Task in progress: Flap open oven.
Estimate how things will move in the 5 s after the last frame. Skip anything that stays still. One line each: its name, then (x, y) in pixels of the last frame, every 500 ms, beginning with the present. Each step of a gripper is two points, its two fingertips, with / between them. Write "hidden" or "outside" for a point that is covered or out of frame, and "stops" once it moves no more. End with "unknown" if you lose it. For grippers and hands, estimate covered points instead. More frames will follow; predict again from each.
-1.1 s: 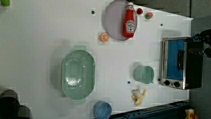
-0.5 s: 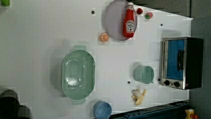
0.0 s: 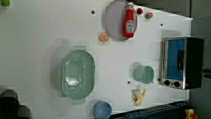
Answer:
blue oven door with black handle: (174, 60) (174, 60) (174, 60) (174, 60) (174, 60) (174, 60) (174, 60) (174, 60) (173, 60) (170, 60) (164, 60)
black robot gripper: (200, 71)/(201, 73) (192, 74)/(193, 75) (189, 68)/(191, 68) (187, 63)/(189, 63) (184, 61)/(185, 61) (182, 59)/(183, 59) (181, 59)/(182, 59) (179, 59)/(181, 59) (174, 59)/(176, 59) (166, 59)/(168, 60) (156, 60)/(159, 60)

